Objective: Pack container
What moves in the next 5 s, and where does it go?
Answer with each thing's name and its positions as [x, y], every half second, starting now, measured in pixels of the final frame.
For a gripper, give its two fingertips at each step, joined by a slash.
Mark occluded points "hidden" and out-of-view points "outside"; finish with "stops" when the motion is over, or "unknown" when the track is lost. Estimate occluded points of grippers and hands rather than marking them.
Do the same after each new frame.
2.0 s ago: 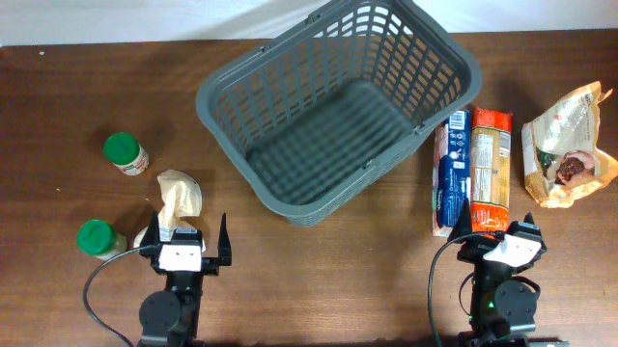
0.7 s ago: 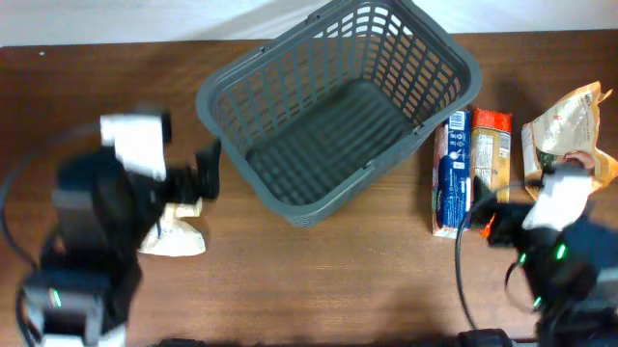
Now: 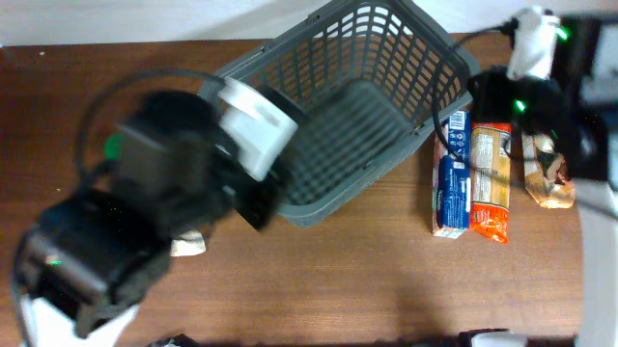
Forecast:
grey plastic basket: [338, 108] [338, 108] [335, 107] [345, 86] [352, 84] [352, 84] [329, 83] [318, 83] stops
robot's left gripper: [287, 142]/[287, 142] [338, 220]/[338, 220] [335, 218]/[335, 218] [272, 174]/[272, 174] [228, 131]/[228, 131] [96, 110]/[96, 110] [97, 108]/[97, 108] [56, 112]/[137, 104] [68, 105]/[146, 99] [85, 99]/[158, 95] [97, 103]/[167, 100]
robot's right gripper: [475, 87]/[476, 87] [448, 76]/[448, 76] [439, 93]/[440, 93] [440, 108]/[440, 108] [462, 63]/[462, 63] [519, 46]/[519, 46] [457, 58]/[457, 58] [503, 76]/[524, 80] [577, 96]/outside [567, 124]/[613, 140] [558, 144]/[561, 145]

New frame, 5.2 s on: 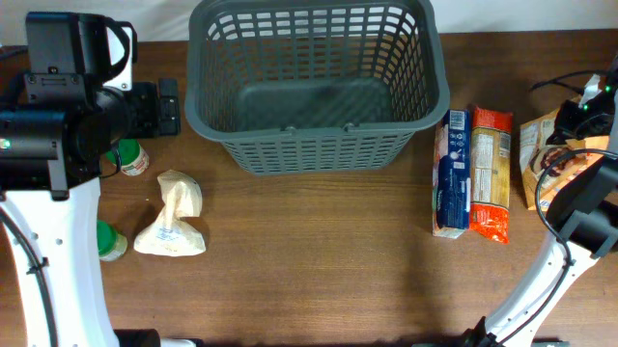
tan and orange food pouch: [564, 156] [591, 82] [514, 80] [436, 78] [374, 78] [370, 81] [366, 85] stops
orange spaghetti packet: [491, 174] [491, 174] [491, 174] [491, 174] [491, 174] [491, 174] [491, 174] [491, 174] [495, 171] [527, 110] [362, 30]
robot's right gripper: [555, 147]/[558, 148] [603, 70]/[607, 72] outside [376, 41]/[379, 42] [373, 67]/[376, 68] [392, 10]/[441, 23] [580, 55]/outside [493, 149]/[537, 167] [474, 187]/[505, 200] [520, 135]/[522, 135] [386, 54]/[388, 52]

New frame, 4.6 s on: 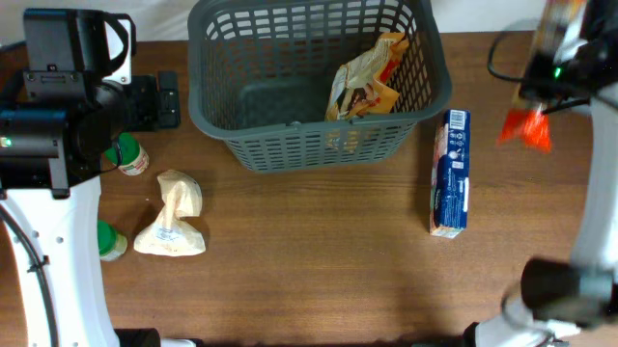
orange spaghetti packet: [543, 64] [317, 22] [295, 65] [297, 71] [298, 77] [299, 82] stops
blue tissue pack: [450, 173] [450, 173] [450, 173] [450, 173] [450, 173] [454, 173] [467, 118] [403, 30] [300, 37] [300, 83] [304, 100]
robot's left gripper: [98, 97]/[168, 93] [98, 96]/[169, 93] [98, 98]/[169, 95] [99, 101]/[169, 97] [100, 106]/[170, 103] [100, 107]/[170, 103] stops
robot's right gripper: [531, 91]/[534, 92] [352, 40]/[353, 38] [327, 69]/[337, 42] [400, 39]/[457, 9] [514, 120]/[554, 138] [441, 189]/[466, 199] [534, 96]/[537, 98] [369, 8]/[370, 4] [317, 58]/[319, 53] [349, 48]/[390, 7] [586, 61]/outside

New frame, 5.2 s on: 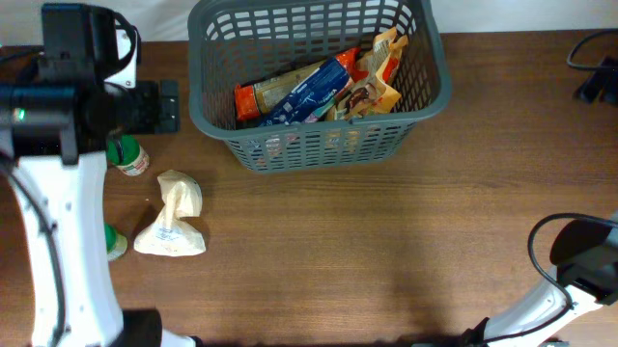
cream plastic bag: [172, 216] [172, 216] [172, 216] [163, 200] [137, 125] hidden [259, 64] [258, 94] stops
robot's left gripper: [101, 110]/[168, 107] [101, 147]/[153, 139] [148, 196]/[190, 190] [179, 216]/[180, 216] [123, 71]/[126, 71] [317, 10]/[318, 13] [267, 27]/[296, 64] [90, 24]/[169, 48] [90, 149]/[138, 137] [111, 159]/[153, 146] [125, 159]/[148, 152]
robot's right gripper: [579, 97]/outside [562, 117]/[610, 144] stops

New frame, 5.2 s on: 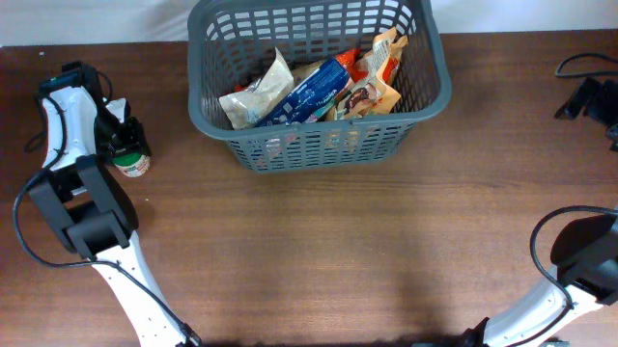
green-lidded jar with red and white label: [128, 156] [112, 58] hidden [239, 73] stops
green-lidded jar with pale label: hidden [101, 240] [101, 240] hidden [101, 240] [101, 240] [101, 240] [101, 240] [102, 241] [104, 239] [127, 131]
robot's left gripper: [125, 162]/[148, 155] [102, 71]/[130, 66] [261, 14]/[289, 36] [227, 60]/[270, 84] [22, 127]/[88, 109] [81, 234]/[125, 209] [90, 253]/[132, 225] [84, 260]/[126, 231] [92, 259]/[126, 235] [99, 250]/[119, 236] [79, 142]/[98, 129]

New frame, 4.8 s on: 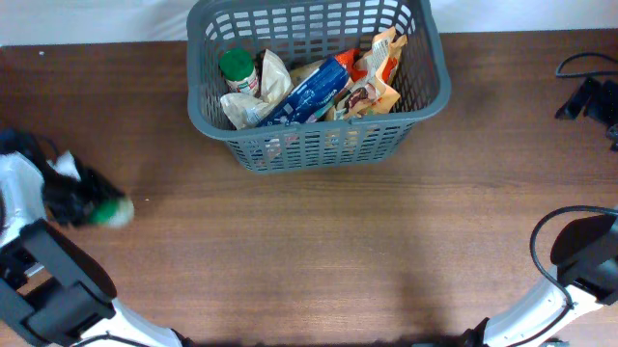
grey plastic basket: [320, 81] [320, 81] [320, 81] [318, 81] [313, 81] [303, 84] [287, 90] [271, 96] stops
tan and orange food pouch: [368, 87] [368, 87] [368, 87] [367, 87] [363, 87] [354, 88] [340, 91] [326, 94] stops
orange spaghetti packet: [299, 85] [299, 85] [299, 85] [298, 85] [295, 85] [286, 89] [272, 96] [258, 103] stops
blue tissue pack: [304, 100] [304, 100] [304, 100] [303, 101] [300, 102] [292, 107] [279, 116] [265, 124] stops
cream plastic bag: [259, 95] [259, 95] [259, 95] [259, 95] [256, 96] [249, 101] [236, 114] [223, 127] stops
green-lidded jar with red and white label: [239, 73] [239, 73] [239, 73] [239, 76] [235, 77] [226, 84] [210, 98] [194, 112] stops
green-lidded jar with pale label: [109, 210] [153, 13] [261, 53] hidden [253, 59] [256, 61] [239, 74] [223, 87] stops
robot's left gripper: [109, 231]/[126, 215] [138, 13]/[166, 21] [254, 49]/[272, 67] [231, 59]/[249, 73] [223, 39]/[265, 65] [207, 16]/[260, 36] outside/[235, 5] [47, 15]/[114, 6] [25, 27]/[90, 11] stops
robot's right gripper: [561, 117]/[609, 145] [561, 117]/[609, 145] [561, 117]/[608, 145] [561, 117]/[608, 145] [561, 117]/[608, 145] [561, 117]/[609, 145] [561, 117]/[609, 145] [561, 117]/[608, 145] [524, 101]/[576, 122] [469, 49]/[542, 36] [502, 161]/[577, 156]

